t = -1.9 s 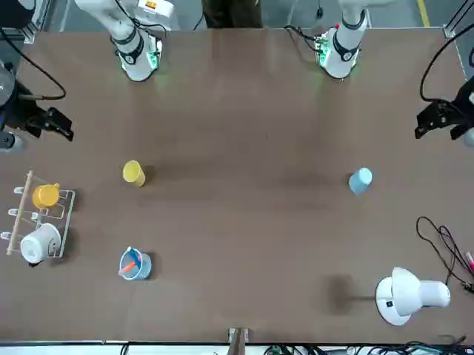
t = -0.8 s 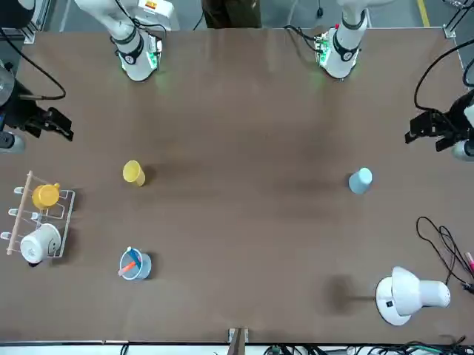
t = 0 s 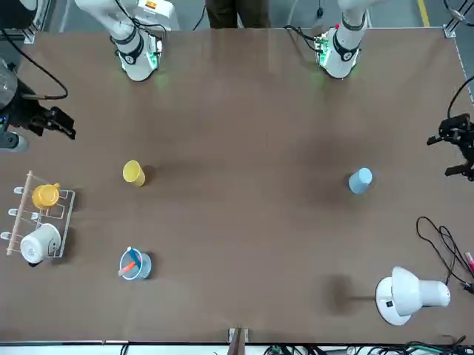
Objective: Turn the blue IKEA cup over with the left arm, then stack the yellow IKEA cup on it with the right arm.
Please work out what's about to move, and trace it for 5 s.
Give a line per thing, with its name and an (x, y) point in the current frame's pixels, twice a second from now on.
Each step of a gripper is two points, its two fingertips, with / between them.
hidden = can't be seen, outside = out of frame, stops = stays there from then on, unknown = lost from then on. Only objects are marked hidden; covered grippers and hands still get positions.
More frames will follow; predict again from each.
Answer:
left gripper: (73, 139)/(76, 134) (86, 139)/(88, 134) (105, 154)/(107, 148) (116, 156)/(119, 151) (129, 159)/(132, 153) (132, 161)/(135, 156) (127, 168)/(130, 162) (127, 175)/(131, 168) (129, 177)/(133, 171) (133, 177)/(136, 172) (130, 178)/(133, 173)
right gripper: (427, 144)/(445, 175) (423, 152)/(431, 187) (410, 149)/(412, 182) (393, 153)/(396, 184) (374, 158)/(378, 185) (368, 169)/(373, 197) (361, 172)/(364, 200) (355, 172)/(355, 199) (350, 172)/(350, 198) (349, 175)/(350, 197) (361, 170)/(360, 195)

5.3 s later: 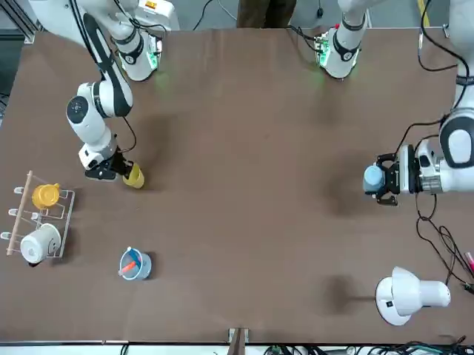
blue plastic cup: (373, 179) (347, 173) (321, 168) (291, 165) (258, 163) (248, 156) (242, 157) stops
yellow plastic cup: (133, 175) (132, 173) (130, 171) (130, 172) (132, 175) (132, 177) (132, 177) (132, 177) (135, 180) (145, 188) (164, 192)
left gripper: (127, 178)/(130, 174) (126, 176)/(128, 171) (124, 173)/(127, 169) (124, 175)/(127, 170) (125, 178)/(128, 175) (124, 181)/(127, 177) (124, 180)/(127, 176) (125, 180)/(128, 176) (128, 184)/(131, 180) (138, 191)/(141, 186) (157, 194)/(160, 190)
right gripper: (368, 167)/(367, 193) (345, 162)/(342, 188) (322, 156)/(317, 183) (295, 153)/(286, 179) (264, 152)/(250, 175) (254, 145)/(241, 167) (249, 146)/(235, 166) (250, 148)/(234, 168) (250, 147)/(233, 165) (260, 143)/(243, 160) (295, 149)/(282, 168)

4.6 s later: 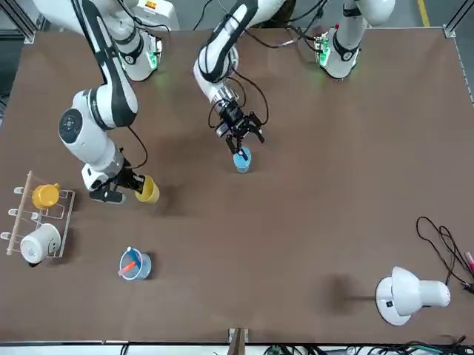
yellow plastic cup: (147, 190) (168, 193) (194, 188) (224, 167) (240, 150) (244, 146) (243, 149) (242, 153) (242, 156) stops
left gripper: (140, 192)/(143, 188) (161, 195)/(165, 191) (189, 189)/(192, 185) (221, 166)/(225, 162) (239, 149)/(242, 145) (243, 144)/(246, 140) (242, 145)/(246, 142) (241, 149)/(245, 146) (240, 154)/(244, 150) (235, 165)/(238, 158) (206, 189)/(210, 181)
right gripper: (263, 142)/(246, 159) (303, 150)/(291, 170) (363, 150)/(350, 166) (394, 141)/(410, 154) (413, 133)/(450, 142) (431, 129)/(469, 135) (430, 128)/(467, 133) (425, 128)/(462, 132) stops

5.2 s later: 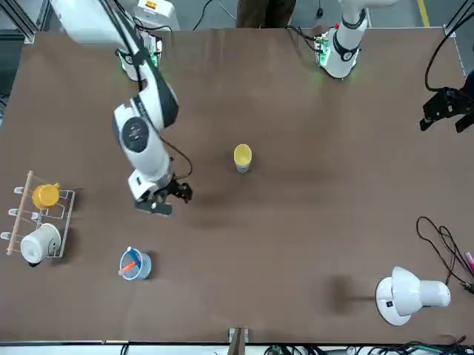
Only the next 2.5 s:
left gripper: (187, 203)/(192, 195) (141, 216)/(145, 209) (74, 182)/(78, 175) (53, 170)/(57, 164) (62, 161)/(66, 155) (63, 156)/(67, 149)

